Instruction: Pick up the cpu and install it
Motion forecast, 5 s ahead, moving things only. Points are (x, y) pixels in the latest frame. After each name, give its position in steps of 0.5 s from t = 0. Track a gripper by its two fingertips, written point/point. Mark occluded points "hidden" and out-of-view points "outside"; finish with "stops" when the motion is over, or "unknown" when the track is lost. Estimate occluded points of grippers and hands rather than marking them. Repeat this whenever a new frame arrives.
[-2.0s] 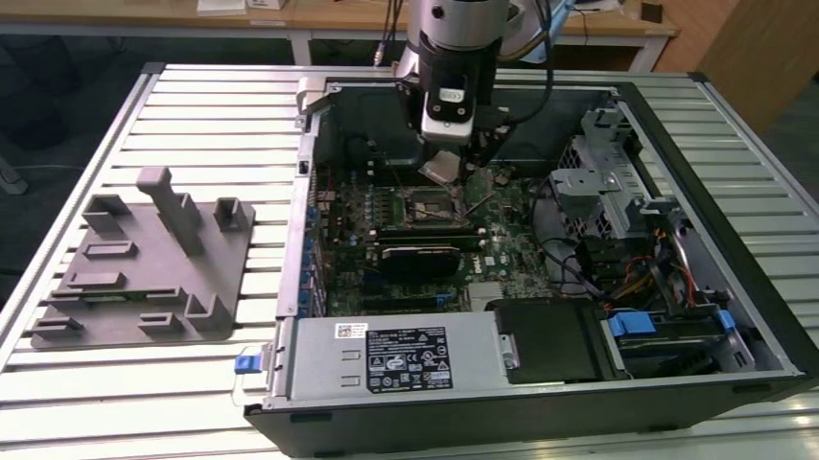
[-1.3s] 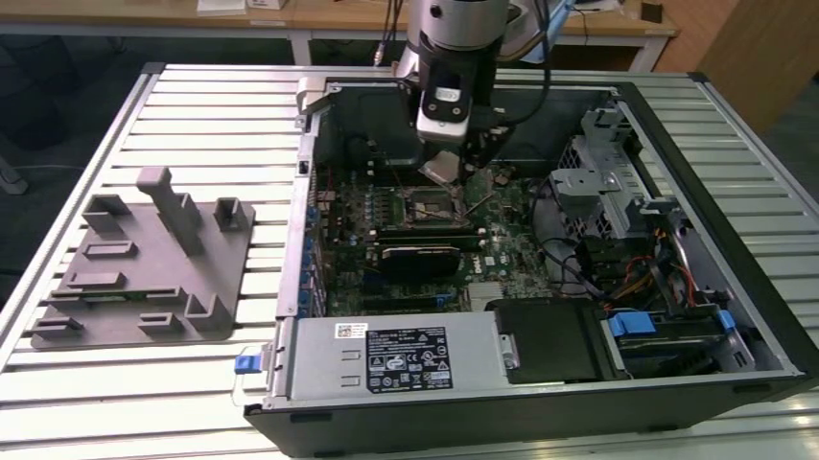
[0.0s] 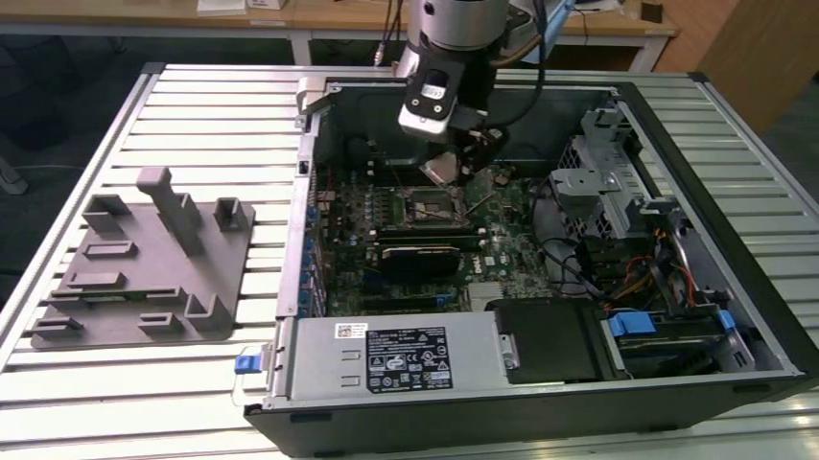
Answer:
gripper: (461, 183)/(438, 162) (460, 184)/(439, 162) (459, 185)/(441, 162) (458, 187)/(443, 163) (457, 188)/(444, 163) (456, 189)/(446, 164) (454, 191)/(448, 165) (453, 193)/(448, 167) stops

